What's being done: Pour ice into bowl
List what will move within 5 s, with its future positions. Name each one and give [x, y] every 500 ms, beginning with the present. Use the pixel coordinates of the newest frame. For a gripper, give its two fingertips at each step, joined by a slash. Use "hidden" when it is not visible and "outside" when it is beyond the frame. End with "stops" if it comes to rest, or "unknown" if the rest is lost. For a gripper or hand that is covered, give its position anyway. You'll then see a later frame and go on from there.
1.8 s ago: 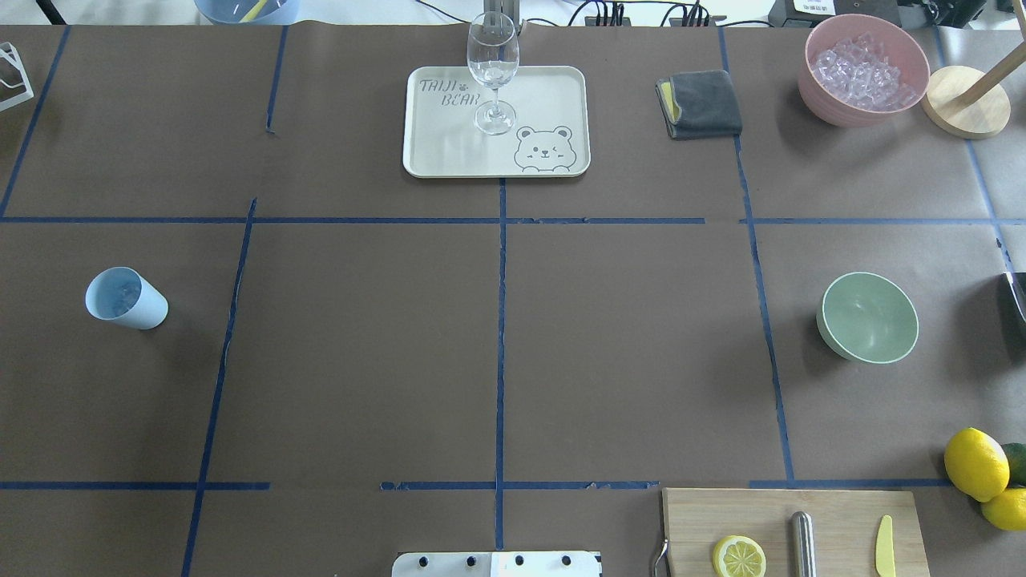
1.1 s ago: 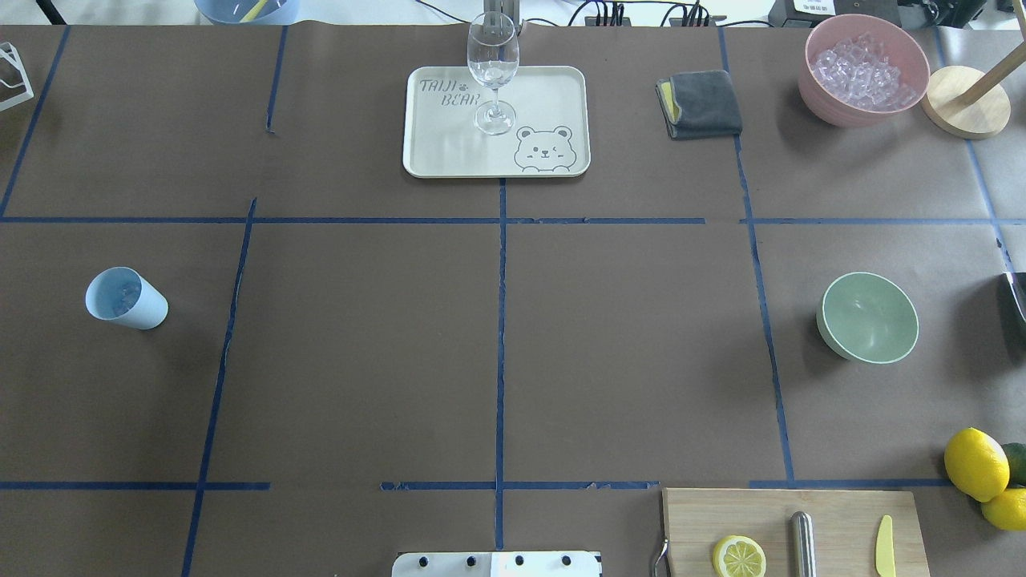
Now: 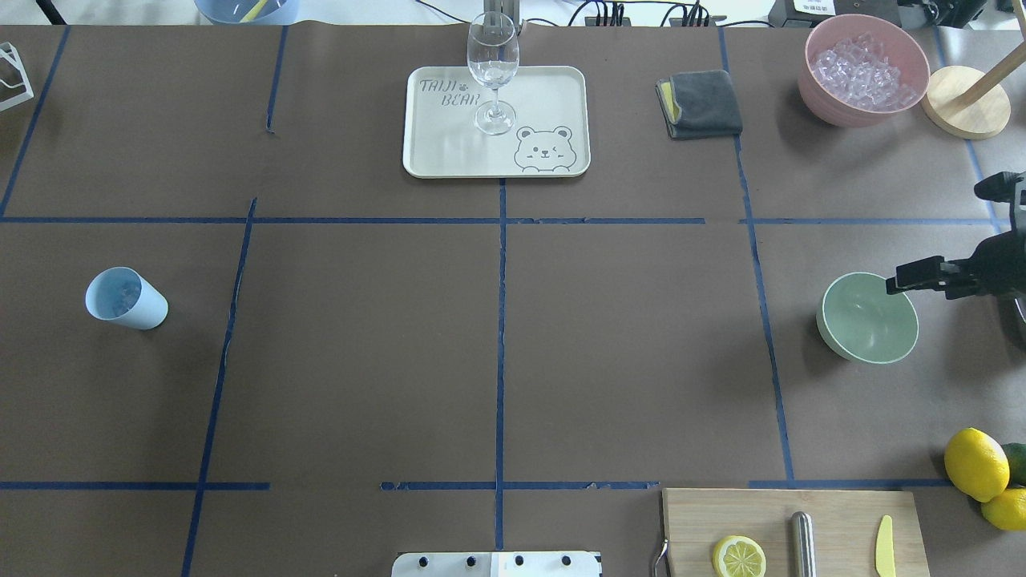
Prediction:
green bowl: [867, 317] [867, 317] [865, 322] [839, 319] [720, 303] [497, 292] [426, 302] stops
robot's left gripper: outside outside outside outside outside outside outside outside outside [19, 294]/[80, 296] [54, 356]/[116, 352]
robot's right gripper: [893, 285]/[948, 290] [881, 326]/[937, 329] [886, 336]/[920, 338] [883, 332]/[885, 332] [767, 291]/[770, 292] [547, 304]/[550, 304] [466, 314]/[469, 314] [460, 317]/[465, 318] [424, 296]/[477, 311] [450, 244]/[511, 266] [529, 231]/[589, 248]

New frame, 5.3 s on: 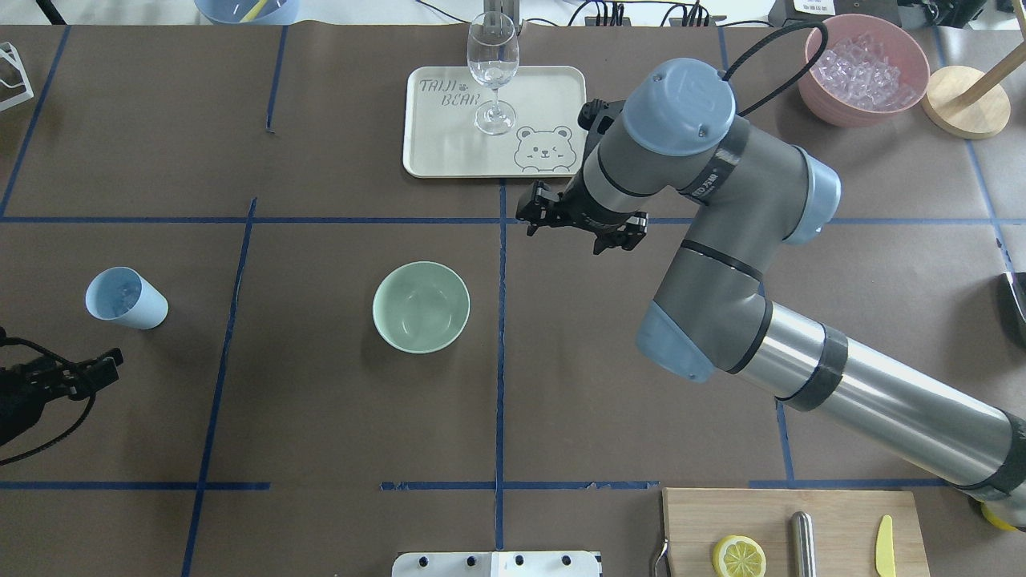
light blue cup: [127, 298] [127, 298] [127, 298] [127, 298] [127, 298] [130, 285] [137, 264] [149, 242] [214, 229] [266, 233] [324, 241]
clear ice cubes: hidden hidden hidden hidden hidden hidden hidden hidden [220, 237] [270, 240] [326, 248]
robot's left gripper: [72, 359]/[133, 355] [86, 336]/[147, 332] [100, 323]/[161, 319] [113, 314]/[173, 311] [105, 304]/[165, 301] [108, 300]/[162, 297] [115, 274]/[160, 273] [135, 241]/[184, 246] [203, 227]/[252, 237] [253, 230]/[301, 240] [312, 237]/[360, 249]
robot's right gripper: [560, 230]/[620, 244] [571, 230]/[631, 243] [575, 231]/[635, 244] [575, 231]/[635, 244] [574, 230]/[634, 243] [574, 230]/[634, 243] [573, 230]/[633, 243] [573, 230]/[633, 243] [583, 227]/[642, 240] [599, 224]/[658, 238] [625, 211]/[684, 225]

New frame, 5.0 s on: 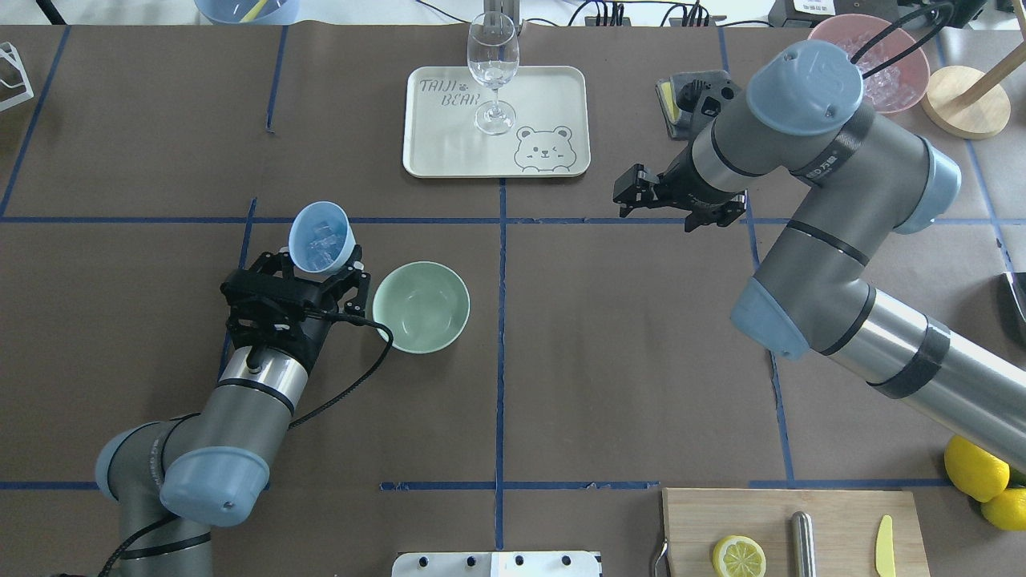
light blue cup: [322, 240] [364, 256] [378, 258] [377, 255] [373, 260] [365, 261] [356, 257] [348, 253] [343, 251] [339, 250] [302, 251]
clear ice cubes: [324, 247] [364, 261] [377, 262] [377, 260] [377, 266] hidden hidden [425, 311] stops
robot's left gripper: [309, 237]/[357, 248] [347, 252]/[394, 266] [353, 254]/[397, 272] [346, 240]/[386, 262] [349, 236]/[377, 264] [348, 235]/[360, 263] [348, 231]/[346, 258] [343, 229]/[334, 254] [342, 230]/[332, 255] [338, 226]/[329, 252] [262, 226]/[258, 252]
robot's right gripper: [624, 212]/[683, 225] [641, 205]/[700, 218] [644, 203]/[703, 216] stops

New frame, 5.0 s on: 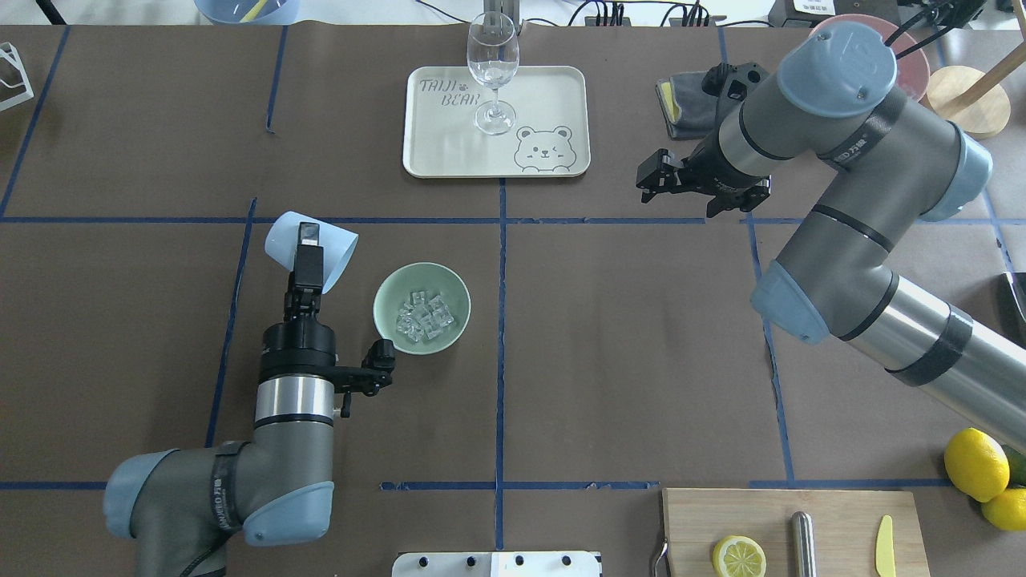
light blue cup: [311, 250] [135, 271] [14, 287] [15, 291] [32, 299] [41, 297] [39, 299] [39, 304] [49, 312] [64, 317] [66, 318]
robot's left gripper: [267, 225]/[263, 252] [109, 246]/[121, 270] outside/[14, 283] outside/[45, 292] [32, 281]/[82, 303] [38, 286]/[85, 300] [33, 293]/[76, 300] [32, 301]/[74, 309] [50, 309]/[91, 317] [63, 316]/[102, 324] [62, 316]/[102, 324]

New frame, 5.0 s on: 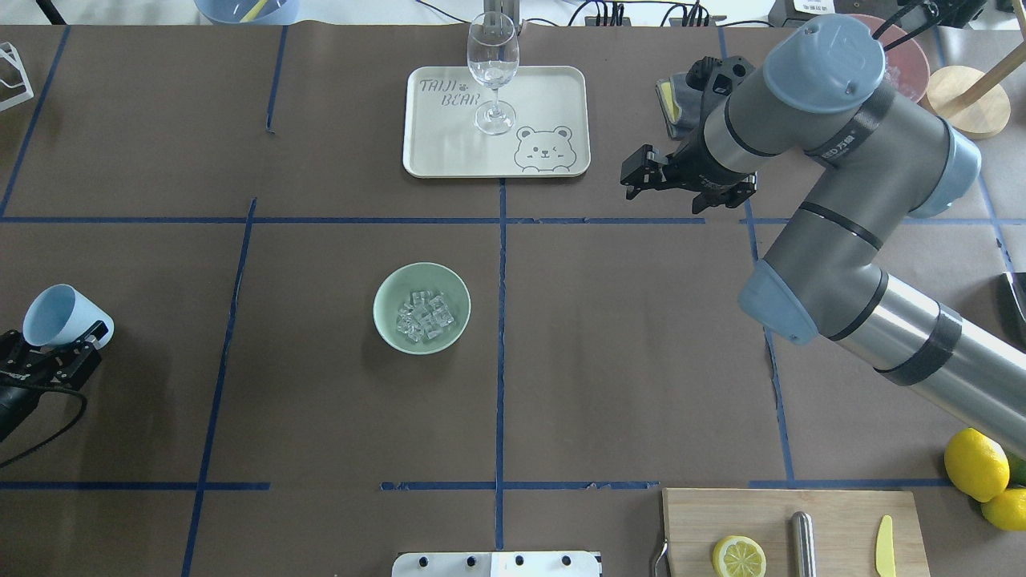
green bowl: [422, 308] [422, 308] [422, 308] [422, 308] [422, 308] [422, 308] [422, 308] [422, 308] [422, 308] [419, 293] [415, 272]
clear ice cubes: [423, 314] [423, 314] [423, 314] [423, 314] [423, 314] [423, 314] [423, 314] [423, 314] [423, 314] [421, 301] [418, 283]
robot's left gripper: [63, 316]/[102, 324] [53, 317]/[107, 329] [53, 329]/[106, 343] [42, 337]/[94, 352] [20, 353]/[71, 371] [10, 392]/[56, 411] outside/[37, 439] outside/[20, 442] outside/[34, 434] [29, 382]/[70, 390] [20, 288]/[70, 302]
robot's right gripper: [630, 194]/[691, 207] [619, 206]/[679, 218] [588, 227]/[648, 241] [568, 239]/[629, 252] [561, 245]/[622, 258] [532, 270]/[592, 282] [453, 293]/[514, 306] [430, 295]/[489, 307] [444, 312]/[471, 315] [453, 313]/[456, 313] [457, 287]/[460, 287]

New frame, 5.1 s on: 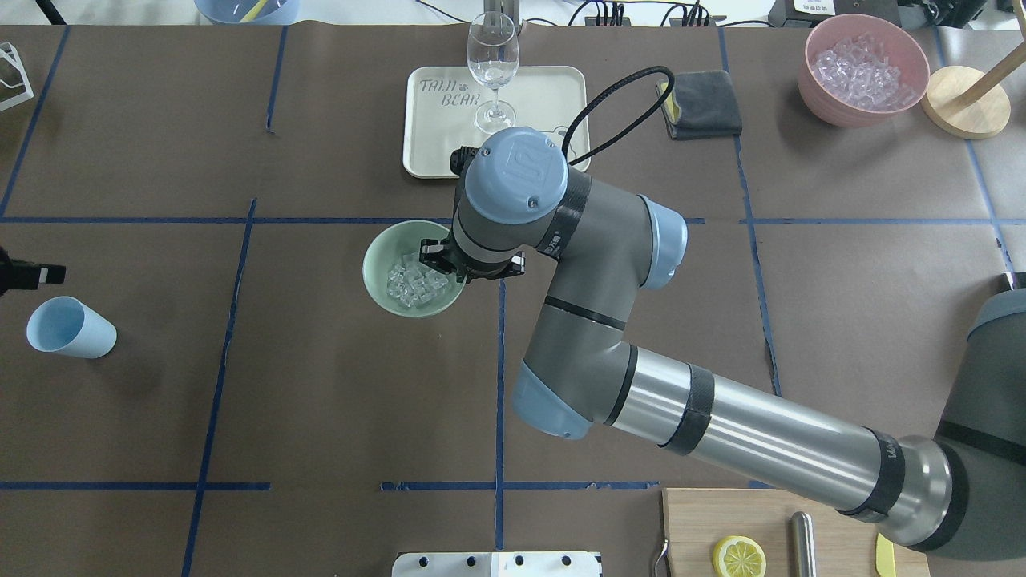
green bowl: [414, 268] [508, 263] [634, 260] [760, 257] [834, 269] [883, 287] [909, 297] stops
clear ice cubes: [417, 279] [505, 274] [625, 271] [744, 269] [816, 279] [865, 296] [891, 305] stops
robot's left gripper: [7, 260]/[61, 276] outside/[15, 168] outside outside outside outside outside outside outside outside outside
robot's right gripper: [461, 277]/[464, 278] [550, 229]/[553, 229] [699, 220]/[701, 219] [818, 248]/[820, 247] [905, 275]/[908, 274] [937, 290]/[940, 290] [956, 272]/[995, 272] outside outside outside outside

